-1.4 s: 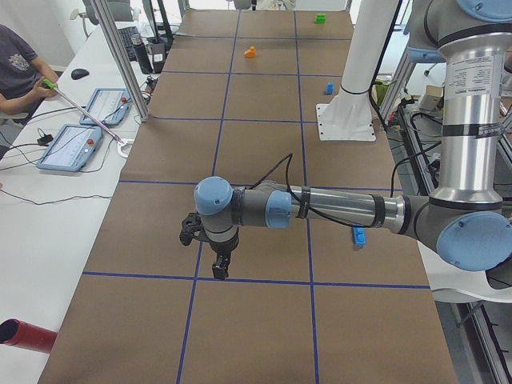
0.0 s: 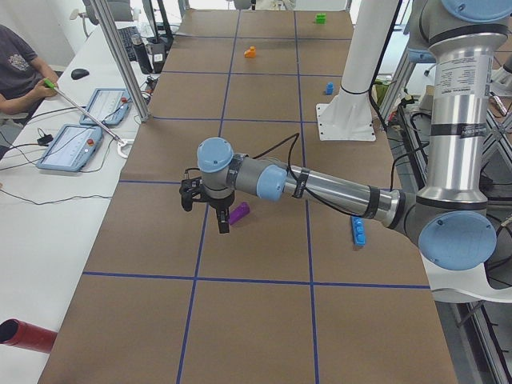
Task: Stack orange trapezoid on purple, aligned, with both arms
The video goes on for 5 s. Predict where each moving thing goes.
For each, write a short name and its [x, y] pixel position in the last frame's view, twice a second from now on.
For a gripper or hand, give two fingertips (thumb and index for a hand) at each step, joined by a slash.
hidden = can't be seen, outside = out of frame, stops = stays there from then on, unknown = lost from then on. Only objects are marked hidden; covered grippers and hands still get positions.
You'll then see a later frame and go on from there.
purple trapezoid block: [238, 214] [238, 214] [238, 214] [238, 214] [238, 214] [238, 214] [237, 211] [236, 206] [233, 181] [234, 152] [236, 131]
robot's left gripper: [225, 229]/[223, 204] [239, 217]/[229, 197] [248, 212]/[236, 195] [246, 212]/[234, 196] [244, 216]/[233, 200] [244, 220]/[234, 204] [245, 219]/[237, 206] [243, 209]/[239, 203] [235, 193]/[235, 187] [237, 152]/[240, 147] [242, 128]/[247, 125]

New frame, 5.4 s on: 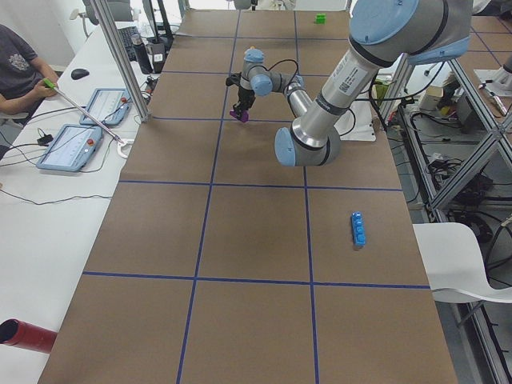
robot's left gripper: [239, 120]/[243, 117] [238, 118]/[243, 115] [237, 118]/[242, 115] [228, 114]/[237, 108] [222, 105]/[233, 95] [219, 100]/[230, 89] [220, 102]/[231, 91] stops
robot's right gripper: [255, 14]/[257, 10] [255, 14]/[257, 10] [255, 14]/[257, 10] [251, 14]/[254, 9] [250, 17]/[253, 13] [250, 32]/[252, 26] [253, 47]/[254, 41] [251, 55]/[253, 48] [251, 59]/[252, 52] [251, 60]/[252, 54] [252, 59]/[253, 56]

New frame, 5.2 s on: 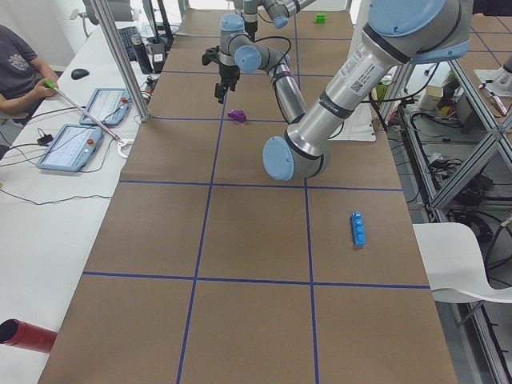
orange trapezoid block: hidden hidden [226, 65] [228, 80] [230, 90] [233, 98] [236, 106] stops
robot's left gripper: [221, 103]/[232, 92] [212, 112]/[223, 100] [193, 148]/[206, 134] [185, 194]/[200, 178] [187, 208]/[202, 191] stops
robot's right gripper: [251, 56]/[252, 53] [238, 53]/[239, 50] [228, 71]/[230, 68] [227, 88]/[231, 85] [229, 104]/[234, 101] [232, 111]/[237, 108] [235, 113]/[240, 110] stops

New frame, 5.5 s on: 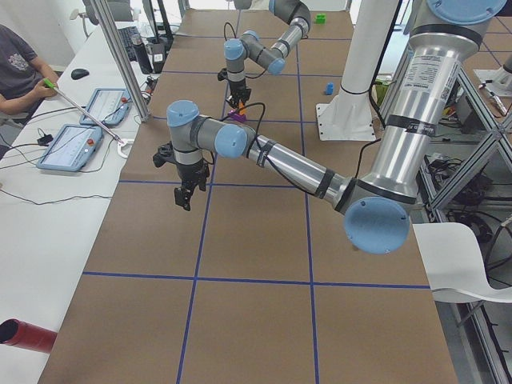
robot's left gripper: [188, 209]/[202, 191] [188, 209]/[203, 192] [188, 210]/[203, 192] [188, 209]/[202, 192] [188, 209]/[202, 191] [188, 210]/[203, 192] [190, 231]/[206, 210] [191, 257]/[207, 233] [203, 285]/[218, 258] [210, 286]/[222, 258] [213, 278]/[221, 249]
robot's right gripper: [238, 114]/[243, 111] [239, 115]/[244, 112] [240, 116]/[245, 113] [239, 116]/[245, 113] [230, 109]/[244, 102] [230, 77]/[242, 70] [234, 38]/[239, 30] [242, 14]/[245, 7] [248, 13]/[250, 6] [251, 14]/[254, 8] [252, 13]/[255, 8]

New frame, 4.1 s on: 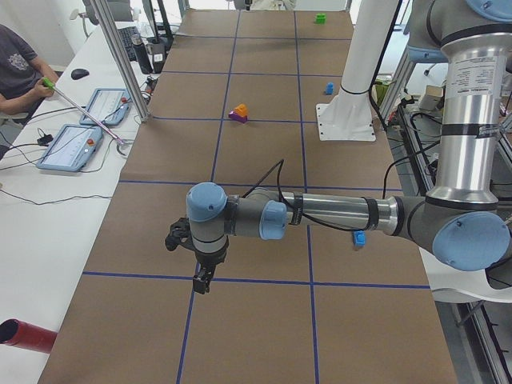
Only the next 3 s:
human hand on the left: [44, 78]/[53, 90] [44, 80]/[51, 92] [43, 81]/[50, 94] [41, 78]/[48, 91] [39, 76]/[46, 89] [33, 75]/[40, 88] [27, 74]/[35, 87]
robot's left gripper: [206, 289]/[220, 262] [212, 282]/[221, 254] [213, 277]/[221, 249] [213, 278]/[221, 249] [213, 279]/[221, 251] stops

